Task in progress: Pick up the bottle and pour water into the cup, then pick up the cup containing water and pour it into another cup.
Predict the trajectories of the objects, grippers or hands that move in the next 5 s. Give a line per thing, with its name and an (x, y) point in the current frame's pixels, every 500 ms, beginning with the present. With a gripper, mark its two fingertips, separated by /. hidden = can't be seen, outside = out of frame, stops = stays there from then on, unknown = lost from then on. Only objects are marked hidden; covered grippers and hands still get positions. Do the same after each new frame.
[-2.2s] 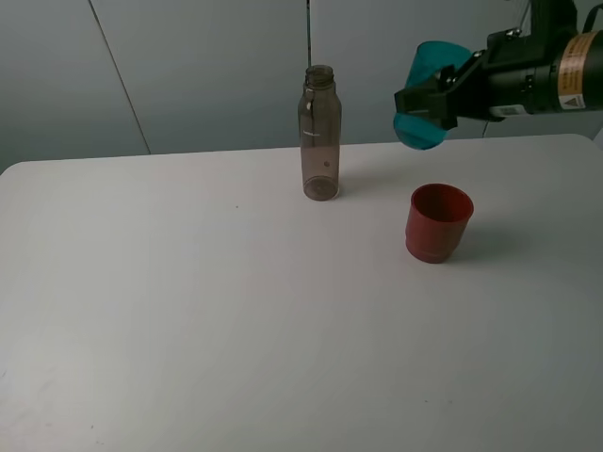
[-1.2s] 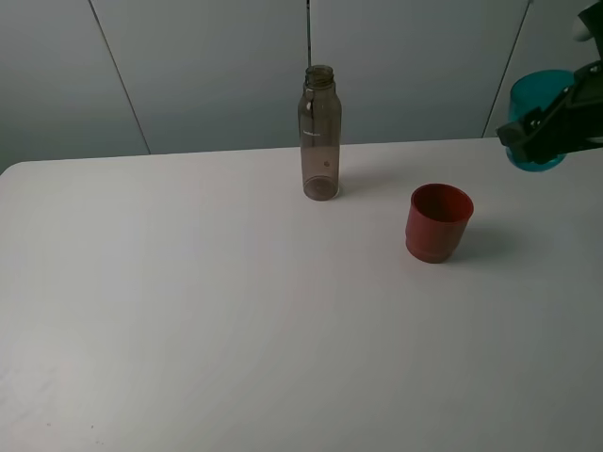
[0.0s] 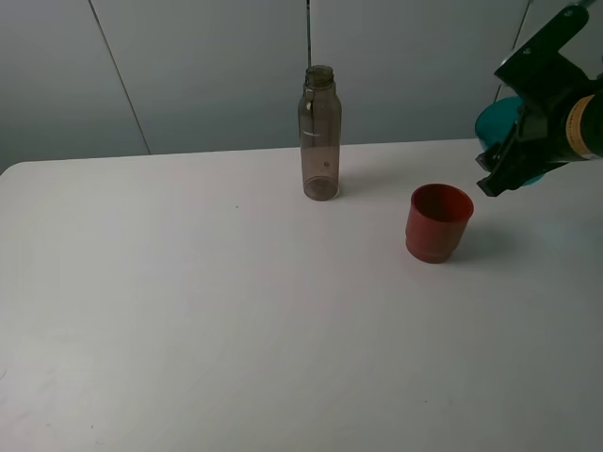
teal translucent cup: (511, 141) (504, 149) (499, 153) (501, 153) (506, 153) (508, 152) (509, 151) (506, 151) (505, 150) (494, 149) (486, 149)
black robot gripper: (478, 160)/(508, 125) (476, 174)/(499, 127) (475, 183)/(490, 128) (481, 186)/(492, 126) (490, 186)/(496, 124) (496, 189)/(496, 123) (502, 191)/(495, 122) (504, 193)/(492, 120) (506, 193)/(491, 120) (500, 191)/(481, 119) (498, 190)/(474, 119)

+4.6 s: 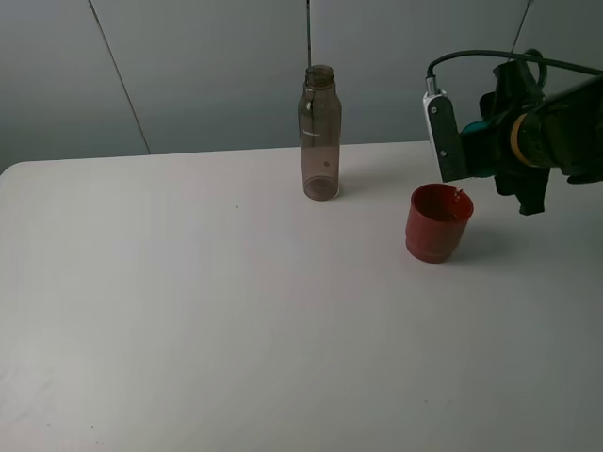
teal translucent cup: (491, 149) (485, 148) (484, 146) (479, 144) (435, 147) (336, 153) (237, 160) (254, 184) (270, 207) (283, 226) (285, 223)
black robot gripper: (498, 190)/(479, 119) (499, 190)/(474, 118) (507, 186)/(473, 116) (503, 186)/(468, 114) (451, 186)/(427, 121) (328, 187)/(334, 139) (206, 187)/(242, 156) (223, 199)/(258, 173) (239, 211)/(273, 191) (271, 204)/(297, 196) (361, 121)/(357, 153)

